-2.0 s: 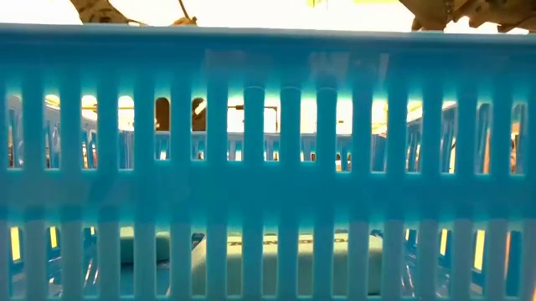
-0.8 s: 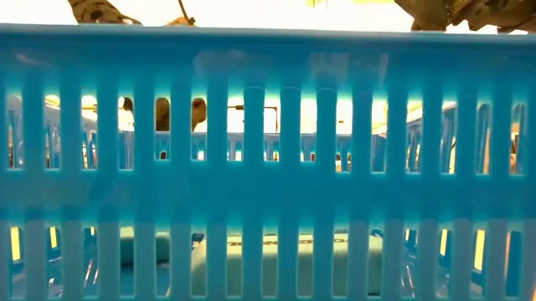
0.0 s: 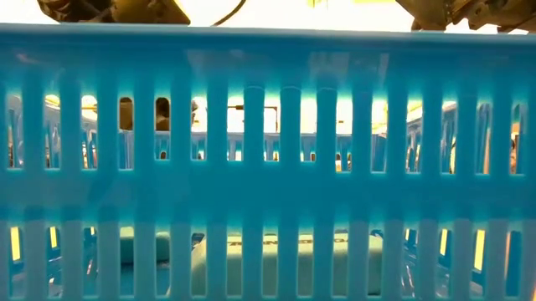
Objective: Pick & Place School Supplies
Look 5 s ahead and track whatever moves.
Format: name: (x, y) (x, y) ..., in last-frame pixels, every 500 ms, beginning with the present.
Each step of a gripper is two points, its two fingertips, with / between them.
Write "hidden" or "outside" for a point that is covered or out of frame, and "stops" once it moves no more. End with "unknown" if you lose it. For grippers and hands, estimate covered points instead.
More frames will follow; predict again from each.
left gripper: (142, 79)/(172, 79) (158, 121)/(185, 121) (165, 144)/(189, 144) (158, 140)/(180, 140) (155, 138)/(176, 138) (155, 138)/(176, 138) (155, 138)/(176, 138) (155, 138)/(176, 138) (158, 117)/(180, 117) (170, 75)/(193, 75) (206, 81)/(218, 80)
right gripper: (402, 54)/(415, 59) (402, 54)/(415, 59) (402, 54)/(415, 59) (402, 54)/(415, 59) (402, 54)/(415, 59) (402, 54)/(415, 59) (402, 54)/(415, 59) (399, 61)/(411, 65) (392, 65)/(405, 71) (379, 76)/(392, 86) (363, 97)/(377, 115)

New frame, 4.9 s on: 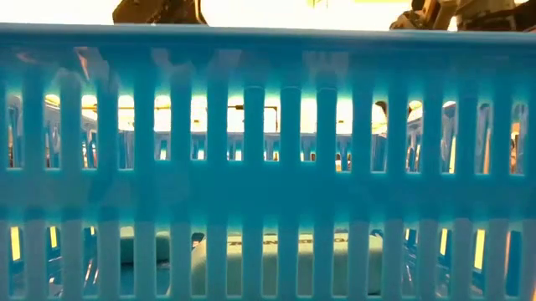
left gripper: (197, 75)/(209, 75) (243, 105)/(251, 100) (243, 107)/(254, 103) (243, 109)/(253, 105) (252, 105)/(260, 102) (260, 92)/(269, 90) (242, 57)/(250, 53) (216, 49)/(221, 48) (205, 46)/(209, 46) (205, 46)/(209, 46) (178, 54)/(187, 54)
right gripper: (373, 96)/(385, 113) (322, 100)/(343, 125) (309, 103)/(334, 125) (303, 105)/(331, 125) (315, 105)/(336, 122) (344, 104)/(357, 116) (399, 103)/(412, 115) (407, 119)/(423, 129) (425, 138)/(442, 144) (435, 146)/(452, 150) (414, 138)/(430, 144)

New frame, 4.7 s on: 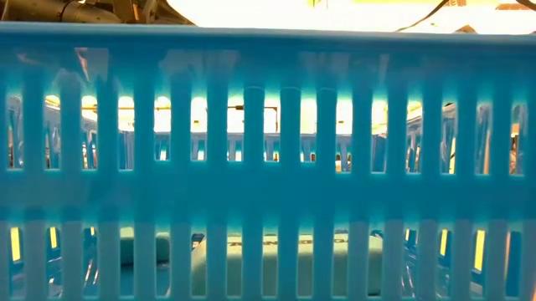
left gripper: (205, 46)/(209, 46) (161, 59)/(173, 59) (162, 97)/(183, 97) (205, 148)/(232, 148) (205, 157)/(234, 157) (205, 157)/(234, 157) (200, 151)/(222, 151) (199, 138)/(214, 137) (202, 125)/(216, 122) (205, 111)/(217, 107) (205, 109)/(218, 105)
right gripper: (435, 146)/(452, 150) (399, 133)/(416, 140) (379, 81)/(394, 89) (381, 17)/(390, 25) (377, 24)/(385, 33) (376, 26)/(385, 33) (377, 31)/(385, 38) (361, 52)/(371, 61) (335, 80)/(346, 92) (308, 107)/(321, 123) (303, 113)/(317, 130)

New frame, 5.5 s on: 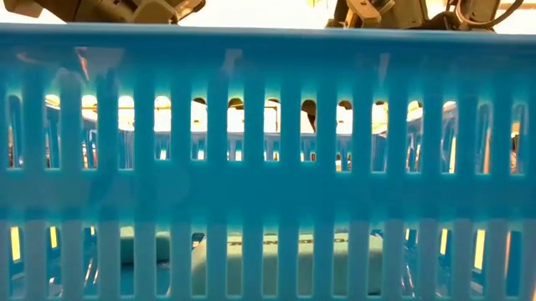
left gripper: (214, 105)/(230, 100) (214, 105)/(230, 100) (228, 86)/(243, 79) (243, 67)/(255, 59) (243, 67)/(255, 59) (243, 67)/(255, 59) (243, 67)/(255, 59) (217, 93)/(235, 90) (202, 125)/(226, 125) (205, 157)/(234, 157) (205, 157)/(234, 157)
right gripper: (303, 113)/(317, 130) (303, 113)/(317, 130) (315, 115)/(327, 125) (327, 117)/(337, 121) (398, 117)/(410, 121) (412, 130)/(425, 134) (427, 142)/(440, 146) (396, 134)/(411, 141) (371, 128)/(388, 138) (362, 126)/(379, 138) (368, 130)/(385, 138)

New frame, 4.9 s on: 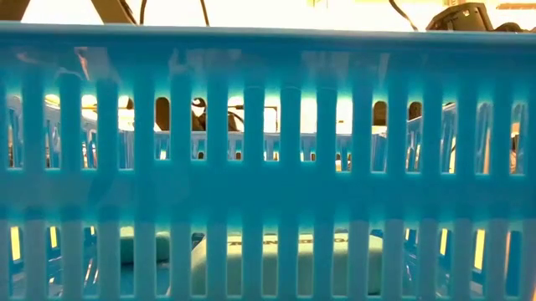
yellow stationery item: hidden hidden hidden hidden (278, 127) (288, 121) (297, 115) (307, 109) (350, 120) (385, 123) (388, 115)
left gripper: (205, 157)/(234, 157) (205, 157)/(234, 157) (205, 157)/(234, 157) (220, 141)/(240, 141) (239, 121)/(247, 121) (250, 117)/(258, 115) (261, 112)/(269, 108) (272, 107)/(281, 102) (233, 79)/(244, 75) (173, 56)/(185, 54) (109, 33)/(115, 41)
right gripper: (368, 130)/(385, 138) (368, 130)/(385, 138) (368, 130)/(385, 138) (360, 128)/(378, 138) (348, 127)/(368, 138) (343, 122)/(360, 135) (337, 118)/(351, 132) (331, 113)/(342, 130) (358, 113)/(372, 124) (385, 113)/(399, 120) (399, 113)/(411, 117)

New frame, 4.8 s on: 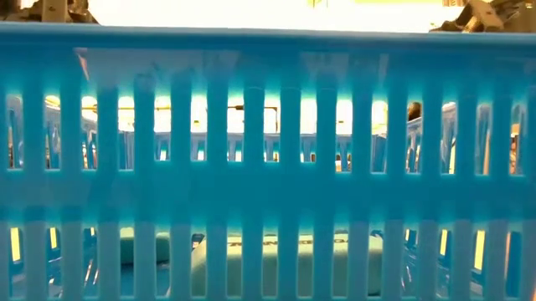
yellow stationery item: (398, 117) (373, 111) hidden hidden hidden hidden hidden hidden hidden hidden hidden
left gripper: (117, 46)/(130, 46) (96, 14)/(92, 33) (109, 33)/(109, 42) stops
right gripper: (402, 113)/(415, 117) (394, 113)/(406, 117) (435, 146)/(452, 150) (435, 146)/(452, 150) (434, 130)/(451, 134) (431, 58)/(447, 64) (448, 37)/(464, 49) (465, 15)/(482, 33) (465, 25)/(480, 40) (465, 36)/(478, 46) (465, 42)/(477, 50)

